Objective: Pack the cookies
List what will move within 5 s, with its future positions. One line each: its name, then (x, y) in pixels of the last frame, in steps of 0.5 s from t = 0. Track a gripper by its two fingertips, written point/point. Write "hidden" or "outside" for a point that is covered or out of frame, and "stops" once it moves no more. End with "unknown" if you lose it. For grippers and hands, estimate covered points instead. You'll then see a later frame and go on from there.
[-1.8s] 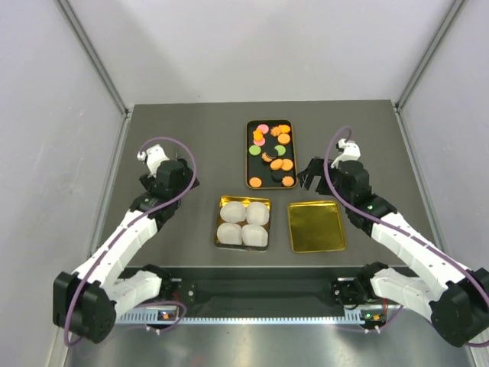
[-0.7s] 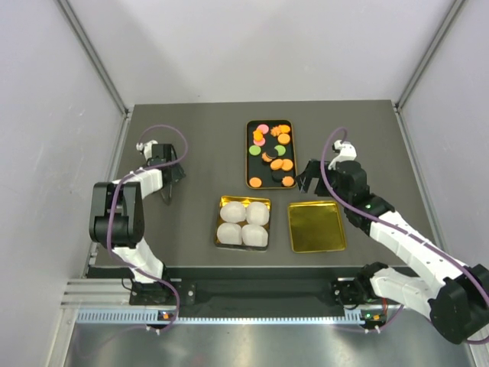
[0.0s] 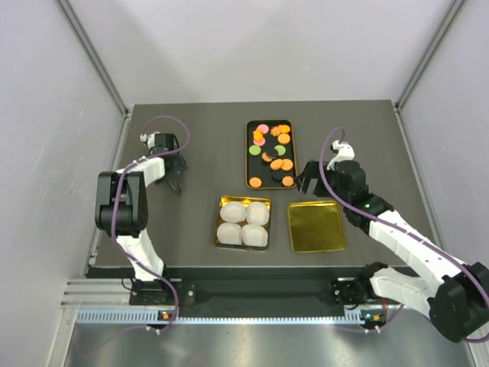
metal tongs: (175, 168) (175, 166) (189, 159) (213, 152) (247, 154) (262, 158) (264, 161) (264, 162) (264, 161) (261, 161) (247, 169)
robot's left gripper: (161, 179)/(179, 170) (165, 175)/(176, 170) (177, 163)/(190, 159) (203, 158)/(214, 157) (241, 162)/(251, 164) (253, 161)/(264, 164) (255, 165)/(267, 169) (256, 164)/(266, 167) (256, 162)/(264, 166) (254, 160)/(262, 163) (238, 170)/(248, 173)

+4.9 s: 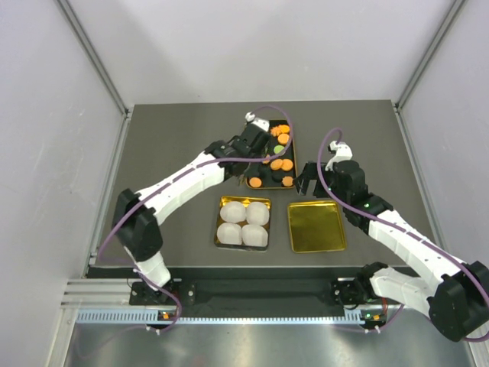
metal tongs: (254, 164) (228, 184) (218, 209) (217, 218) (217, 219) (231, 201) (247, 178) (252, 166) stops
black sandwich cookie: hidden hidden (231, 195) (231, 207) (232, 211) stops
robot's left gripper: (244, 165)/(253, 168) (219, 188)/(229, 190) (208, 215)/(218, 217) (207, 224)/(217, 226) (205, 224)/(218, 226) (215, 208)/(228, 211) (237, 175)/(251, 179) (239, 169)/(252, 173) (243, 170)/(256, 173) (246, 169)/(254, 172) (244, 169)/(252, 171)

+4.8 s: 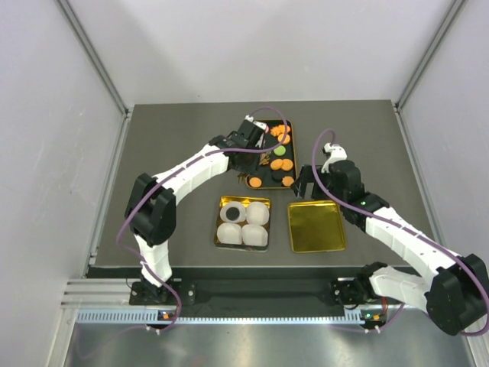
metal tongs: (254, 165) (251, 158) (251, 164) (253, 168) (254, 169) (247, 173) (234, 196) (236, 215) (237, 218) (236, 216) (250, 185)
orange scalloped cookie: (264, 158) (264, 161) (264, 161) (264, 161) (263, 161) (258, 164) (248, 184) (258, 206) (258, 211) (258, 216) (258, 216)
robot's left gripper: (245, 169)/(253, 171) (243, 163)/(251, 165) (240, 167)/(252, 171) (241, 172)/(253, 176) (242, 173)/(251, 177) (239, 169)/(248, 172) (223, 202)/(231, 205) (226, 218)/(234, 222) (224, 221)/(235, 226) (224, 218)/(234, 223) (237, 186)/(248, 191)

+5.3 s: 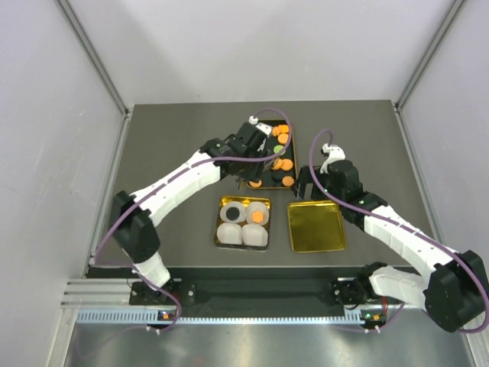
orange round cookie: (277, 164) (277, 164) (277, 164) (276, 164) (275, 164) (275, 164) (274, 164) (272, 164) (269, 163) (267, 159) (260, 160)

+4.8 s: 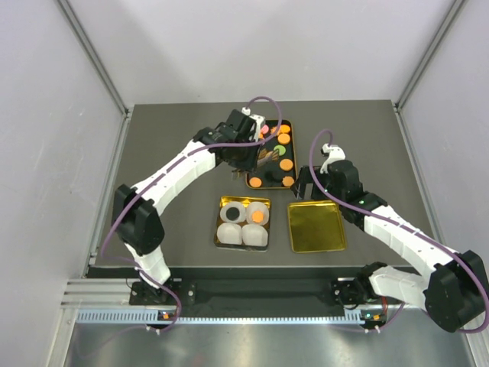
metal tongs: (255, 163) (239, 179) (219, 202) (210, 219) (208, 230) (209, 232) (208, 233) (209, 234) (216, 214) (239, 181) (258, 158)
orange round cookie: (267, 154) (251, 169) (232, 190) (224, 209) (223, 223) (222, 226) (222, 229) (231, 238) stops
robot's left gripper: (246, 166)/(254, 169) (227, 182)/(237, 186) (208, 206)/(217, 209) (198, 225)/(207, 227) (198, 235)/(207, 238) (197, 236)/(207, 239) (196, 238)/(207, 240) (195, 237)/(208, 241) (203, 222)/(215, 225) (231, 174)/(244, 177) (248, 161)/(259, 164)

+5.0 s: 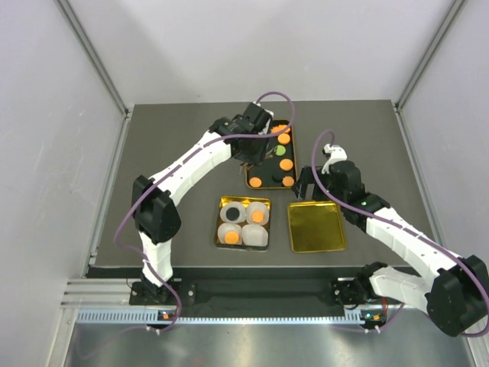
metal tongs: (258, 157) (264, 171) (265, 172) (266, 174) (262, 172) (261, 171) (261, 166) (248, 179) (238, 219) (235, 233) (235, 236)
black sandwich cookie: (277, 176) (277, 176) (277, 176) (276, 173) (272, 169) (271, 167) (271, 162) (260, 173) (254, 215) (253, 230) (253, 234)
robot's left gripper: (248, 161)/(259, 164) (253, 175)/(264, 180) (254, 175)/(266, 180) (255, 176)/(267, 181) (249, 175)/(261, 180) (250, 176)/(259, 181) (252, 169)/(261, 173) (236, 183)/(245, 187) (227, 223)/(236, 228) (224, 233)/(233, 239) (224, 237)/(232, 243)

